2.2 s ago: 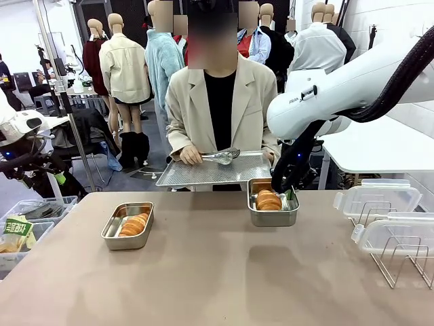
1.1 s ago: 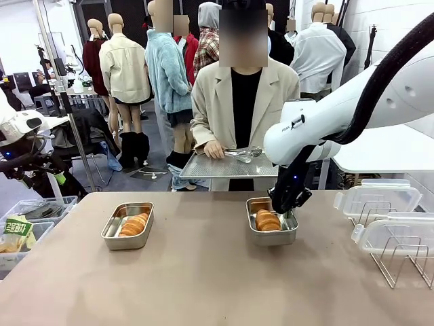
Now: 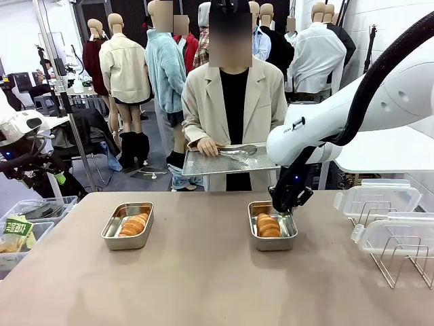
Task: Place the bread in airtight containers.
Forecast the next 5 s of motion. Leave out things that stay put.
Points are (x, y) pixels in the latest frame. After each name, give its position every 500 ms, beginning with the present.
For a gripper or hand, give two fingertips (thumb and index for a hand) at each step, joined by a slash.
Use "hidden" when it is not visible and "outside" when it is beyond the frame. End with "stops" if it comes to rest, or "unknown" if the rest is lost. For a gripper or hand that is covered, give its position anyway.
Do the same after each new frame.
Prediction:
flat metal tray: (235, 159) (238, 156) (248, 151) (266, 144) (303, 134) (329, 131) (345, 135) (360, 139) stops
metal tongs: (233, 151) (234, 150) (242, 146) (259, 139) (296, 129) (321, 129) (337, 133) (353, 137) stops
hand on the left: (223, 145)/(218, 155) (203, 150)/(199, 156) (205, 150)/(202, 155) (228, 146)/(225, 152) (280, 139)/(276, 145) (325, 139)/(322, 146) (344, 140)/(344, 148) (363, 141)/(365, 149) (359, 139)/(360, 146) (327, 147)/(324, 154) (262, 172)/(258, 177)
hand on the right: outside (275, 139)/(279, 145) (278, 135)/(282, 140) (286, 128)/(289, 133) (300, 120)/(305, 123) (311, 116)/(316, 118) (322, 119)/(327, 122) (333, 122)/(337, 126) (331, 116)/(334, 121) (321, 120)/(324, 125) (307, 142)/(311, 146)
robot's right gripper: (289, 216)/(283, 215) (303, 201)/(282, 201) (360, 174)/(336, 183) (427, 185)/(420, 197) (430, 187)/(424, 200) stops

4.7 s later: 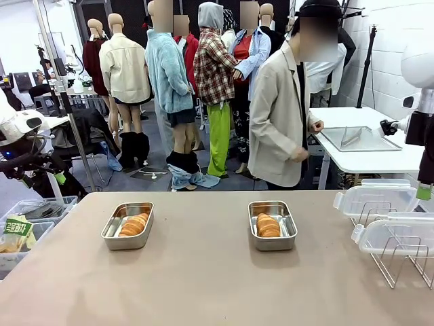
hand on the left: (307, 153)/(303, 160) (239, 180)/(235, 184) (208, 187)/(204, 192) (199, 190)/(195, 196) outside outside outside outside outside outside outside
hand on the right: (316, 126)/(319, 131) (304, 147)/(308, 151) outside outside outside outside outside outside outside outside outside
robot's right gripper: (429, 187)/(423, 200) (429, 187)/(423, 200) (429, 187)/(423, 200) (429, 187)/(423, 200) (429, 187)/(423, 200) (429, 187)/(423, 200) (429, 187)/(423, 200) (429, 187)/(423, 200) (429, 193)/(428, 211) (403, 197)/(410, 220) (393, 205)/(403, 228)

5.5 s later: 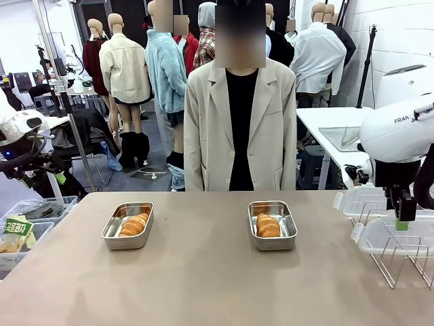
clear plastic lid: (401, 235) (401, 232) (400, 225) (397, 209) (393, 193) (347, 157) (297, 133) (295, 133) (294, 133) (296, 141) (289, 144)
hand on the right: outside outside outside outside outside outside (273, 160)/(270, 170) (279, 149)/(273, 157) (283, 145)/(275, 152) (283, 150)/(275, 158) (278, 151)/(271, 160)
robot's right gripper: (393, 212)/(402, 230) (395, 220)/(398, 226) (397, 221)/(398, 223) (397, 220)/(398, 223) (396, 191)/(397, 194) (342, 140)/(343, 143) (292, 126)/(292, 129) (290, 125)/(290, 128) (290, 125)/(290, 127) (290, 124)/(290, 129) (328, 106)/(331, 125)

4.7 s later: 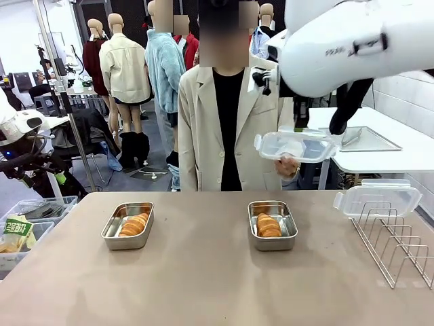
steel container: (128, 225) (128, 225) (128, 225) (128, 225) (128, 225) (128, 225) (128, 225) (128, 225) (128, 225) (137, 222) (137, 222)
clear plastic lid: (297, 146) (283, 142) (266, 141) (257, 146) (231, 160) (223, 163) (181, 174) (133, 200) (128, 218) (137, 216) (137, 216)
hand on the left: outside outside outside outside (208, 162)/(212, 168) (205, 159)/(201, 166) (163, 166)/(159, 174) (116, 196)/(104, 203) (111, 217)/(97, 223) (123, 213)/(106, 218) (122, 213)/(111, 219)
hand on the right: (283, 153)/(275, 162) (275, 150)/(268, 158) (262, 149)/(254, 157) (258, 151)/(252, 160) (248, 158)/(249, 168) (242, 165)/(239, 173) (202, 176)/(201, 184) (156, 195)/(162, 205) (149, 211)/(158, 220) (156, 210)/(164, 217) (153, 213)/(160, 219)
robot's right gripper: (298, 119)/(298, 130) (356, 107)/(363, 129) (386, 137)/(397, 156) (392, 147)/(402, 164) stops

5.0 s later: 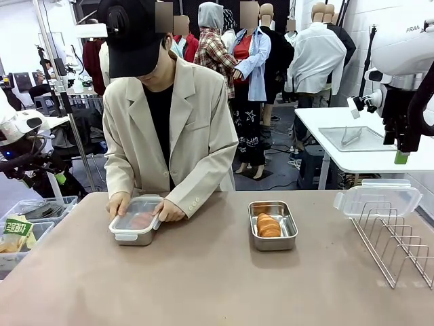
hand on the left: (122, 213)/(111, 219) (123, 214)/(106, 222) (138, 224)/(127, 238) (149, 211)/(138, 225) (149, 202)/(139, 215) (143, 202)/(131, 213) (129, 211)/(112, 222) (128, 200)/(117, 206) outside outside outside
hand on the right: (153, 213)/(160, 219) (153, 213)/(164, 221) (153, 211)/(160, 223) (153, 211)/(159, 225) (153, 211)/(160, 225) (153, 212)/(159, 228) (152, 213)/(156, 233) (188, 183)/(185, 193) outside outside outside

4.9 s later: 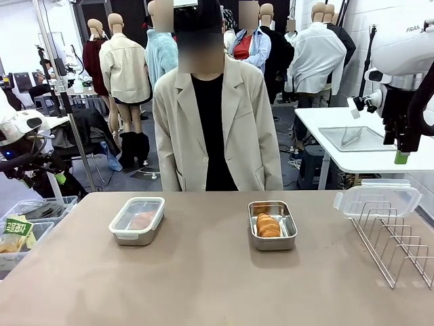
clear plastic lid: (378, 201) (378, 201) (378, 201) (378, 201) (378, 201) (378, 200) (378, 198) (379, 196) (379, 195) (376, 172) (340, 133)
robot's right gripper: (390, 146)/(400, 164) (390, 146)/(400, 164) (387, 147)/(397, 166) (381, 165)/(390, 184) (370, 177)/(380, 195) (369, 181)/(378, 197) (371, 186)/(374, 193) (373, 187)/(374, 190) (373, 186)/(374, 189) (372, 164)/(373, 167) (339, 119)/(341, 122)

